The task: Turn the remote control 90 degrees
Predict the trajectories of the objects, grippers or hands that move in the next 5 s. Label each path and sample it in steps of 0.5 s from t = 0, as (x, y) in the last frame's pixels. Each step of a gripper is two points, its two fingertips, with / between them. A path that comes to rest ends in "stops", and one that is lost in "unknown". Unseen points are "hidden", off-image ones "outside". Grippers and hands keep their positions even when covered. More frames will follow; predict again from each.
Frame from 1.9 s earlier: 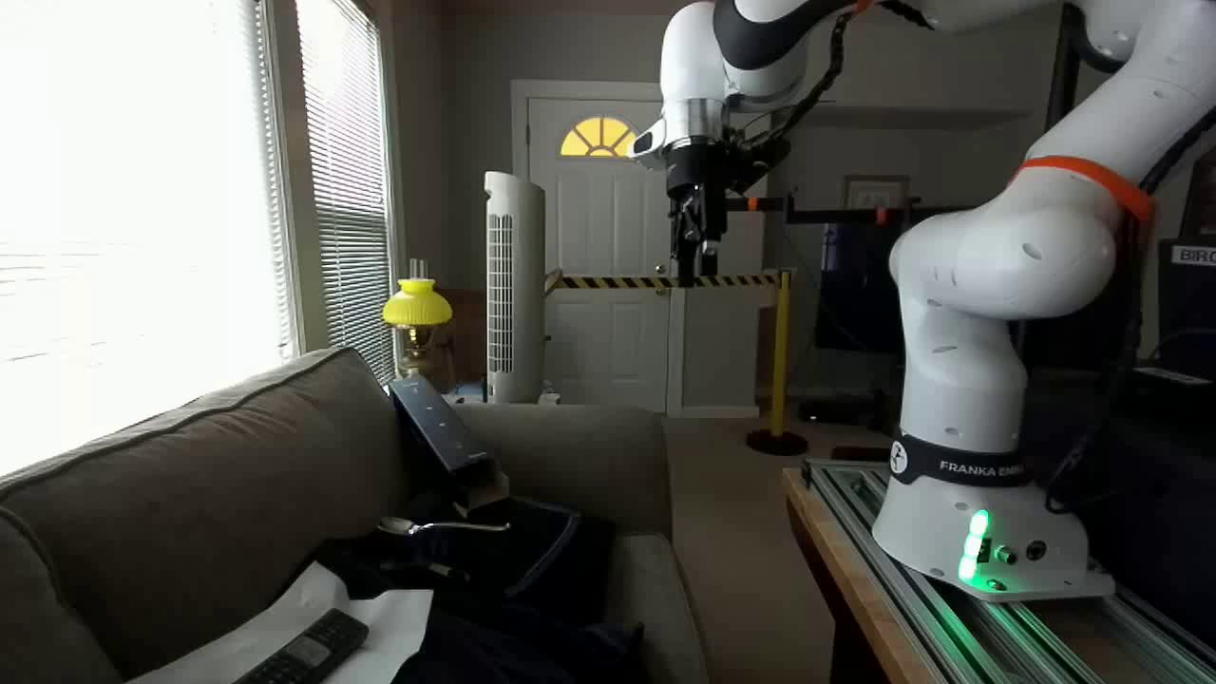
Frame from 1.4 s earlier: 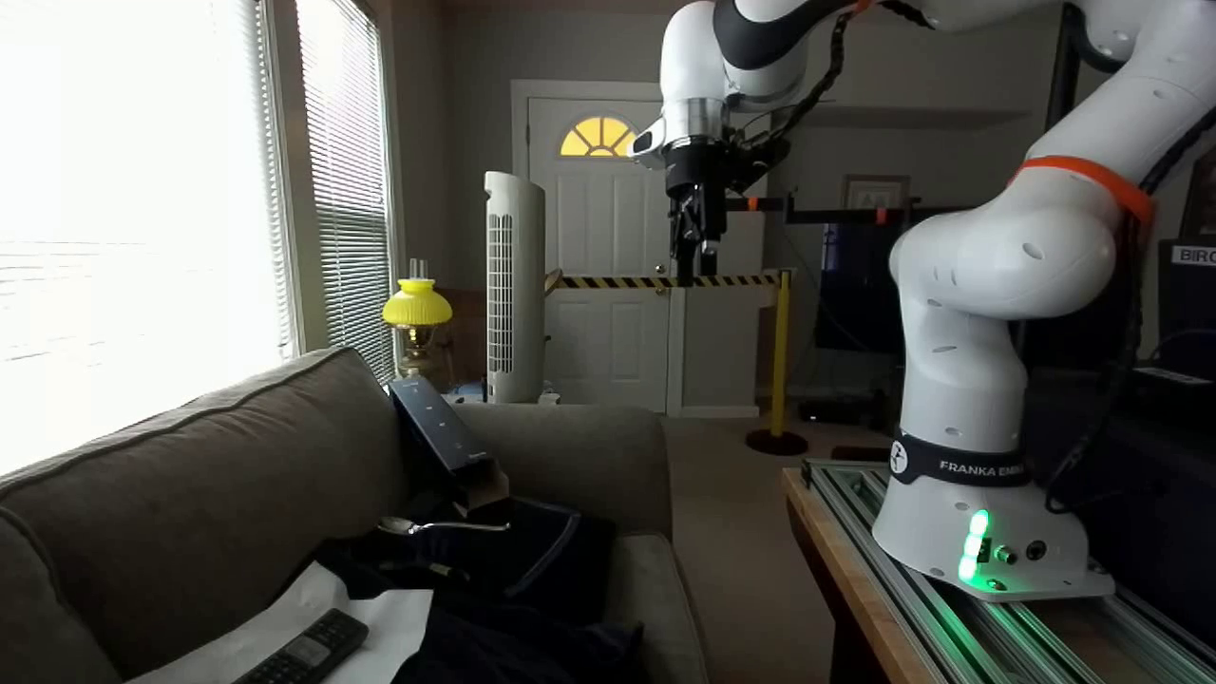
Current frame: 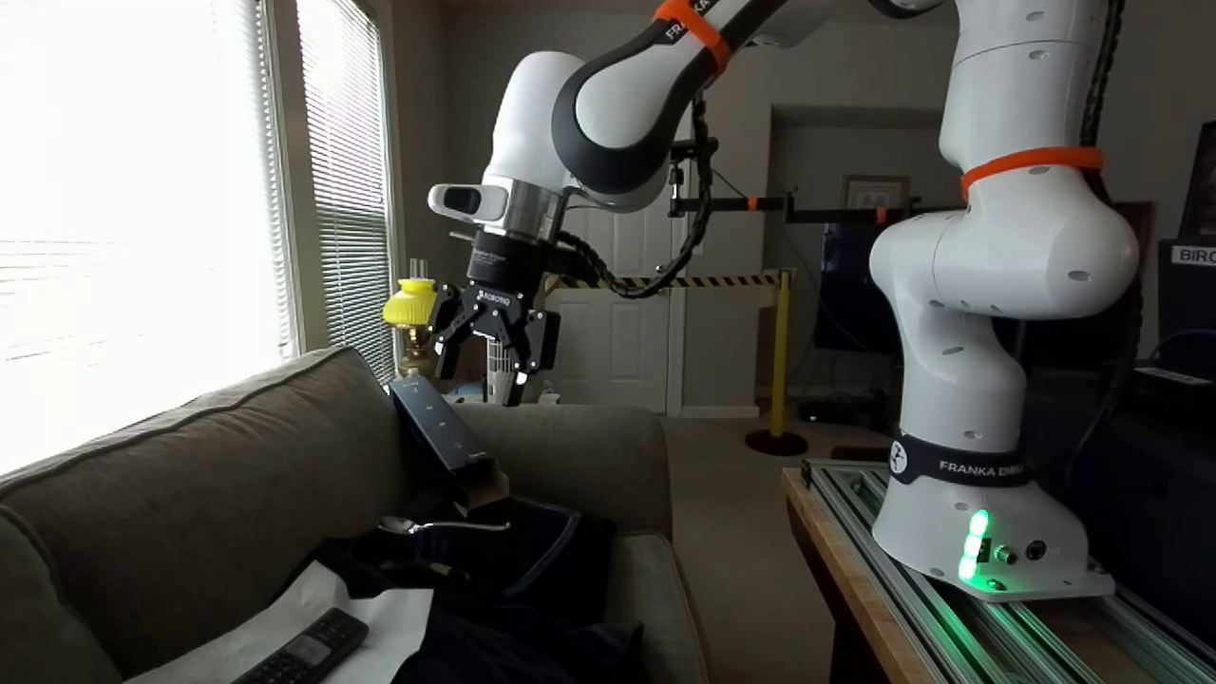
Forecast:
gripper: (445, 381)/(508, 405) (445, 371)/(506, 396) (413, 404)/(479, 430) (321, 484)/(400, 513) (343, 565)/(427, 582) (295, 576)/(379, 599) (271, 590)/(355, 615) (267, 591)/(353, 616) (272, 628)/(359, 654) (273, 631)/(355, 663) (266, 659)/outside

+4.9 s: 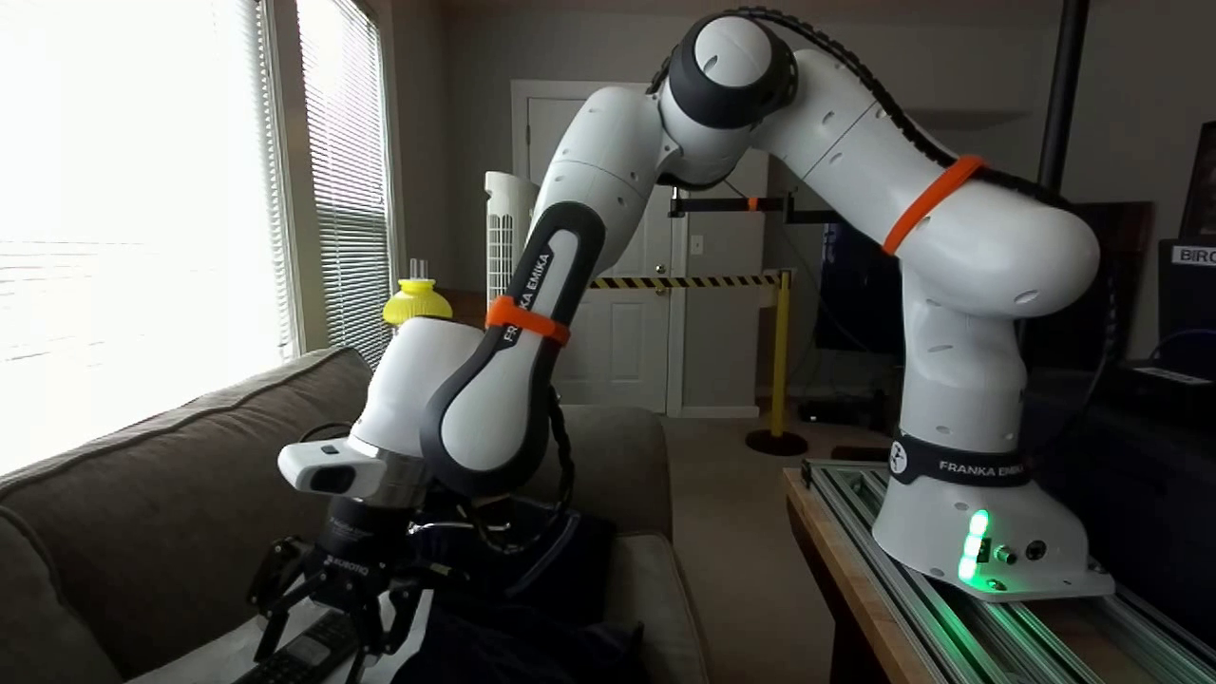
black remote control: (300, 657) (300, 657) (300, 657) (298, 657) (297, 661) (295, 651) (292, 639) (290, 629) (286, 633) (291, 641) (308, 656)
gripper: (266, 659)/outside (267, 648)/(348, 675) (274, 647)/(335, 668) (274, 652)/(329, 671) (268, 658)/(324, 679) (267, 673)/outside (265, 648)/(315, 662) (297, 615)/(332, 630) (298, 617)/(315, 633) (307, 644)/(316, 662) (315, 656)/(321, 679)

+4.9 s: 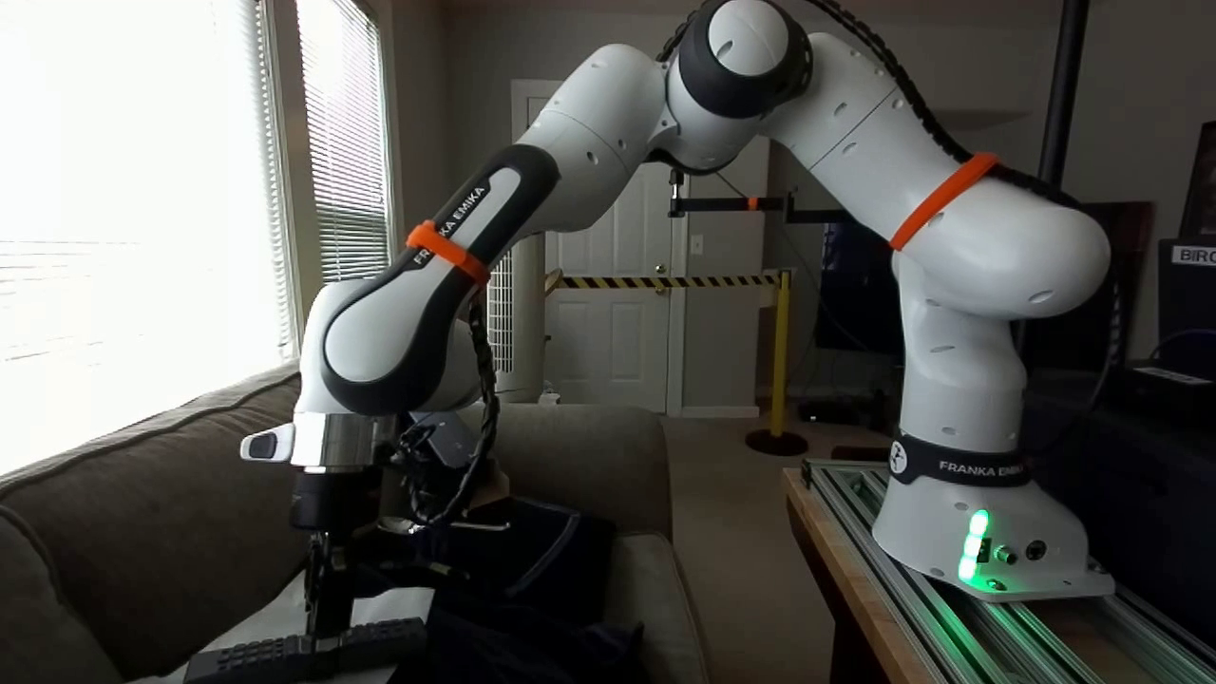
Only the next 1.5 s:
gripper: (318, 653)/(325, 675) (312, 649)/(321, 682) (248, 587)/(290, 628) (315, 508)/(366, 535)

